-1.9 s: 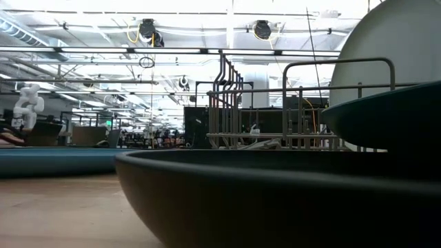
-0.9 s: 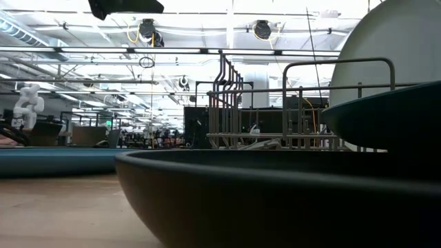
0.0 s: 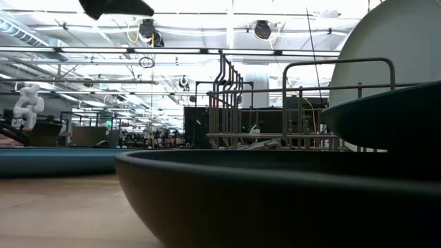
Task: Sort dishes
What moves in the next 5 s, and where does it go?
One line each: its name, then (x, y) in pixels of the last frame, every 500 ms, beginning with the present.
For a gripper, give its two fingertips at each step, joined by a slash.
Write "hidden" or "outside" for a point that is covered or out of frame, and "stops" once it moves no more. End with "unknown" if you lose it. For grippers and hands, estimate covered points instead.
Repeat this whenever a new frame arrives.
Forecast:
robot's left gripper: (153, 13)/outside (166, 59)/(161, 48) (192, 41)/(190, 28) (199, 32)/(200, 18) (208, 30)/(212, 17) (210, 41)/(215, 32) (211, 45)/(216, 37) (209, 50)/(213, 43) stops
robot's right gripper: outside/(281, 3) outside outside outside outside outside/(333, 1) (301, 12)/(312, 21) (338, 13)/(348, 24) (355, 26)/(366, 36) (358, 39)/(367, 45) (358, 44)/(362, 46)

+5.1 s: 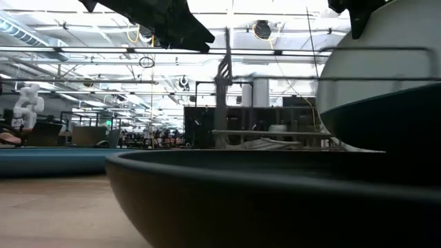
white plate: (398, 72) (360, 42) (342, 36) (319, 50) (306, 44) (296, 32) (299, 34) (298, 35) (305, 38) (313, 40) (325, 44)
wire dish rack: (345, 110) (330, 102) stops
robot's left gripper: (210, 49)/(214, 41) (210, 49)/(214, 41) (210, 49)/(214, 41) (209, 18)/(218, 7) (236, 6)/(239, 4) (253, 23)/(255, 22) (256, 18)/(256, 18) (257, 12)/(257, 12) outside outside outside
robot's right gripper: (357, 42)/(360, 44) (347, 30)/(347, 30) (335, 30)/(336, 30) (314, 26)/(314, 26) (305, 13)/(305, 13) outside outside outside outside stops

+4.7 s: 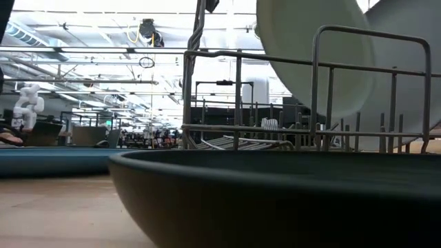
white plate: (316, 41) (331, 46) (347, 51) (361, 55) (365, 56) (369, 59) (368, 70) (350, 76) (350, 76) (354, 75) (363, 73)
robot's left gripper: outside (292, 3)/(292, 3) (293, 1)/(293, 1) outside outside outside outside outside (238, 20)/(238, 20) (260, 37)/(260, 37) (311, 28)/(311, 28)

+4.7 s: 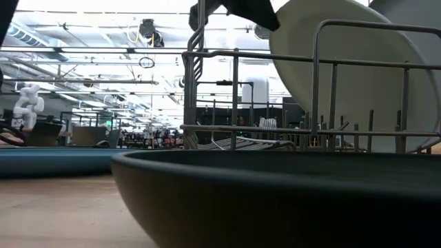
white plate: (356, 74) (368, 71) (380, 69) (382, 68) (369, 71) (356, 74) (357, 74) (359, 75) (366, 75) stops
gray-green plate: (409, 68) (409, 68) (409, 68) (409, 68) (409, 68) (409, 68) (409, 68) (407, 67) (396, 66) stops
wire dish rack: (332, 100) (332, 100) (332, 100) (332, 100) (332, 100) (332, 100) (332, 100) (335, 100) (346, 101) stops
robot's left gripper: (276, 28)/(276, 28) (328, 7)/(328, 7) outside outside outside outside outside outside stops
robot's right gripper: outside outside outside outside outside outside (254, 4)/(254, 4) (273, 29)/(273, 29) (286, 14)/(286, 14) (283, 13)/(283, 13) (286, 24)/(286, 24)

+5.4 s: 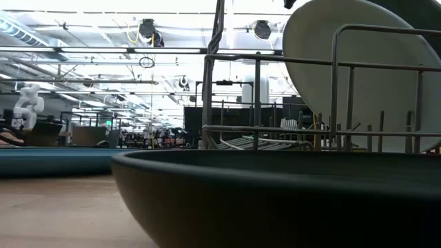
white plate: (366, 75) (366, 75) (366, 75) (366, 75) (362, 77) (328, 89) (305, 97) stops
gray-green plate: (394, 68) (394, 68) (394, 68) (394, 68) (385, 68) (346, 82) (320, 93) stops
wire dish rack: (346, 101) (346, 101) (346, 101) (346, 101) (338, 103) (308, 109) (289, 113) stops
robot's left gripper: outside outside outside (192, 11)/(188, 13) (228, 53)/(210, 71) (225, 77)/(224, 77) (221, 84)/(218, 87) (214, 52)/(202, 68) (133, 61)/(116, 60) (0, 105)/outside outside
robot's right gripper: (290, 15)/(290, 15) (286, 17)/(286, 17) outside outside outside outside outside outside outside outside outside

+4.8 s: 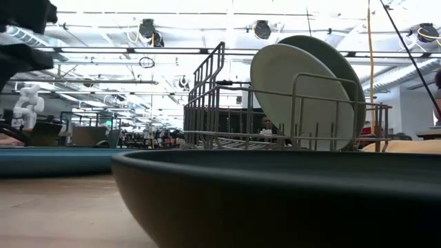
white plate: (302, 98) (302, 98) (302, 98) (302, 98) (302, 98) (302, 98) (310, 95) (324, 92) (330, 93) (333, 94) (333, 94)
gray-green plate: (318, 94) (318, 94) (318, 94) (318, 94) (318, 94) (318, 94) (325, 93) (337, 92) (340, 93) stops
blue plate: (52, 162) (56, 161) (62, 137) (84, 49) (145, 8) (200, 11) (249, 18) (276, 22) (278, 43) (276, 62) (281, 61)
robot's left gripper: outside outside outside outside outside outside outside outside outside (262, 1)/(262, 1) outside

